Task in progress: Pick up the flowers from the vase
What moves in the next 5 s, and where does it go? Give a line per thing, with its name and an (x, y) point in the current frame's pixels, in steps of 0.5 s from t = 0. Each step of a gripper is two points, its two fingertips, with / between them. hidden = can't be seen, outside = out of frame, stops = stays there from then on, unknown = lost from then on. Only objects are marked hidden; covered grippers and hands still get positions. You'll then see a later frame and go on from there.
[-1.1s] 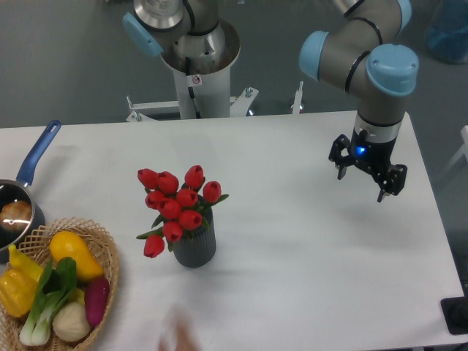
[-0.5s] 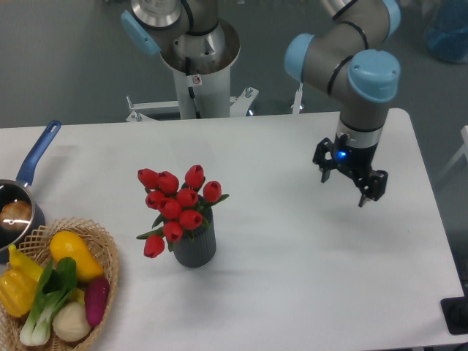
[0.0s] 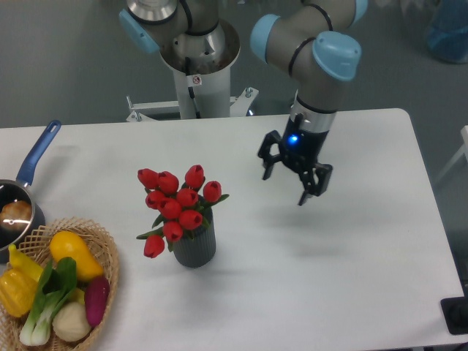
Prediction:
red tulip bouquet: (181, 210) (181, 210) (181, 210) (181, 210) (179, 211) (182, 213) (188, 212) (195, 201) (202, 183) (228, 158) (257, 163)
gripper: (301, 201)/(268, 179) (254, 208)/(222, 181) (223, 213)/(192, 182) (207, 222)/(177, 189) (194, 220)/(173, 198) (189, 211)/(188, 210) (192, 208)/(192, 208) (197, 199)/(197, 199) (202, 179)/(202, 179) (230, 157)/(230, 157) (248, 151)/(248, 151)

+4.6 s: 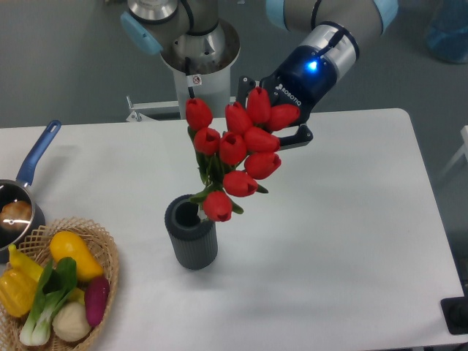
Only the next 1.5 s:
red tulip bouquet: (235, 152) (263, 167) (291, 181) (306, 189)
gripper: (234, 155)/(234, 155) (260, 150)/(260, 150) (296, 174)/(293, 173) (326, 194)/(323, 193)

